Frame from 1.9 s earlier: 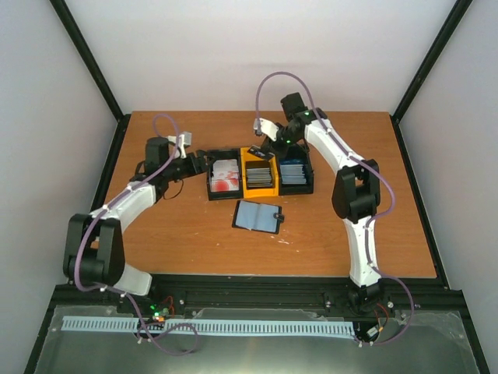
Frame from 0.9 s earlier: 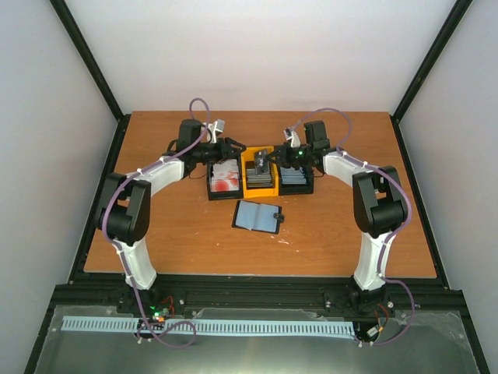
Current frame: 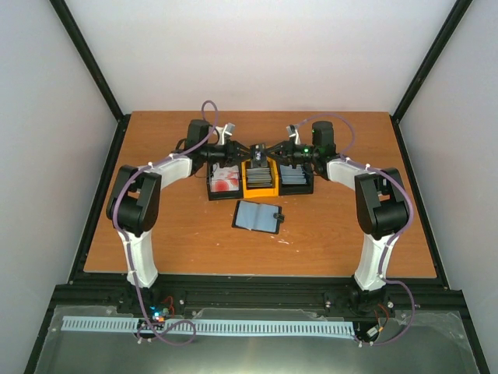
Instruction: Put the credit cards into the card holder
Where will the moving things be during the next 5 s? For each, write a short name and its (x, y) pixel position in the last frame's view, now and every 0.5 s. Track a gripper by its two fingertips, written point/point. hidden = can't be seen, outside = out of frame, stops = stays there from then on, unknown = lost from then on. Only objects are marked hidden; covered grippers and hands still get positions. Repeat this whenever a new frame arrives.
black VIP card: (258, 155) (259, 156) (260, 155) (261, 156) (258, 155) (257, 150) (256, 144) (254, 141) stops
black VIP card: (258, 155) (259, 156) (260, 155) (261, 156) (258, 155) (257, 150) (256, 144) (254, 141) stops
robot's left gripper: (251, 156)/(254, 154) (254, 155)/(255, 153) (254, 156)/(256, 154) (256, 154)/(256, 154) (250, 152)/(251, 152) (251, 150)/(251, 150) (250, 141)/(250, 141) (247, 139)/(247, 138) stops

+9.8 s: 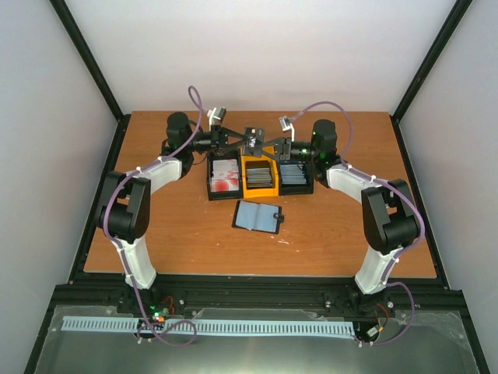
black VIP card: (254, 142) (255, 146) (258, 155) (264, 156) (269, 157) (274, 157) (275, 157) (274, 180) (270, 206) (266, 212) (262, 214)
black VIP card: (254, 142) (255, 146) (257, 155) (251, 159) (245, 163) (256, 173) stops
robot's left gripper: (248, 140)/(248, 139) (249, 141)/(249, 141) (252, 153)/(253, 152) (254, 152)/(255, 150) (253, 149)/(254, 146) (249, 147)/(252, 144) (233, 137)/(244, 133) (226, 198)/(238, 194) (230, 211)/(239, 208) (231, 215)/(240, 212) (234, 217)/(238, 215)
robot's right gripper: (255, 149)/(256, 149) (255, 150)/(255, 150) (260, 160)/(260, 160) (265, 167)/(265, 167) (269, 162)/(269, 162) (274, 164)/(275, 165) (272, 157)/(273, 157) (274, 209)/(275, 209) (266, 214)/(267, 215) (262, 217)/(262, 217) (258, 217)/(259, 217)

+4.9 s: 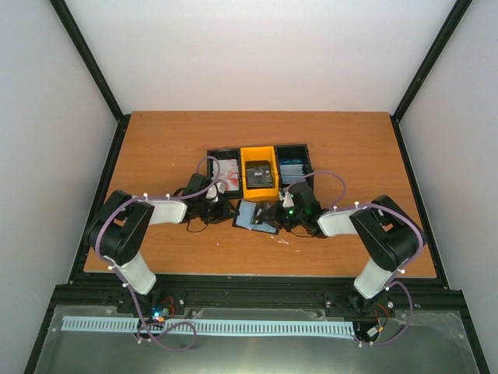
black VIP card: (262, 213) (261, 217) (258, 214) (256, 214) (254, 215) (253, 214) (255, 216) (255, 216) (247, 216) stops
robot's right gripper: (259, 217)/(259, 217) (258, 221)/(259, 222) (255, 217)/(255, 218) (254, 218)/(254, 218) (252, 218)/(253, 219) (248, 218)/(252, 220) (257, 218)/(264, 220) (259, 216)/(263, 217) (254, 217)/(255, 217) (249, 218)/(251, 219) (260, 211)/(267, 213)

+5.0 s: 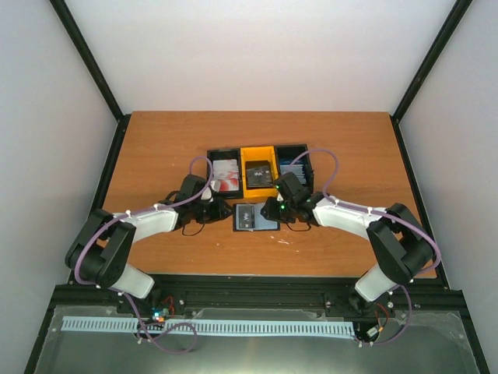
robot's left gripper: (230, 213)/(234, 211) (230, 213)/(236, 212) (230, 213)/(235, 211) (227, 210)/(232, 208) (220, 206)/(225, 205) (221, 206)/(225, 205) (213, 200)/(218, 198) (208, 183)/(215, 181) (195, 183)/(201, 178) (196, 190)/(201, 185) (204, 182)/(208, 178)
robot's right gripper: (261, 212)/(269, 214) (268, 219)/(273, 220) (254, 218)/(261, 219) (245, 215)/(254, 217) (235, 212)/(244, 214) (234, 214)/(243, 215) (233, 201)/(242, 202) (235, 172)/(244, 169) (222, 173)/(228, 166) (217, 178)/(221, 171) (219, 183)/(221, 176)

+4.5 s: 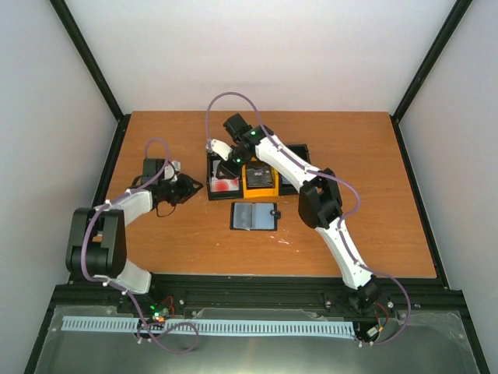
robot's left gripper: (196, 190)/(201, 185) (204, 182)/(208, 178) (207, 183)/(209, 180) (207, 183)/(209, 181) (207, 183)/(209, 181) (207, 183)/(209, 181) (207, 183)/(209, 181) (207, 183)/(209, 181) (207, 183)/(209, 181) (206, 183)/(208, 181) (201, 180)/(203, 177)
robot's right gripper: (218, 179)/(221, 172) (220, 183)/(221, 177) (221, 188)/(222, 182) (221, 188)/(222, 180) (221, 188)/(223, 180) (221, 187)/(223, 181) (222, 186)/(223, 182) (223, 191)/(224, 187) (224, 190)/(225, 185) (224, 189)/(224, 189) (220, 177)/(220, 177)

